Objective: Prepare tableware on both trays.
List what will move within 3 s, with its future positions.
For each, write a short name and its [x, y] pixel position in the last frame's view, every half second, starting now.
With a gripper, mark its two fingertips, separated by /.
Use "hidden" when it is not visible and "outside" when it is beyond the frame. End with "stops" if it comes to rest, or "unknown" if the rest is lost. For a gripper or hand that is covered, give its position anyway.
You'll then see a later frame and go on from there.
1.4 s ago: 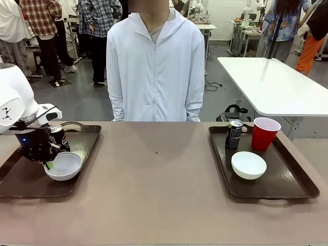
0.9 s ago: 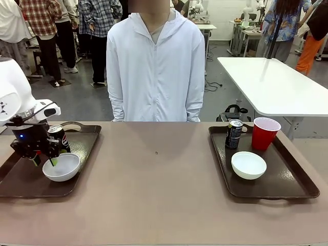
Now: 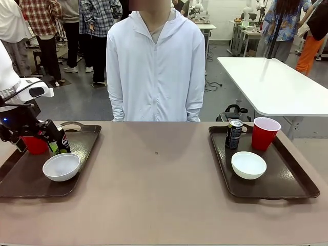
robot's left gripper: [54, 150]/[25, 150] [55, 152]/[26, 151] [55, 152]/[26, 151] [42, 129]/[21, 138] outside outside outside

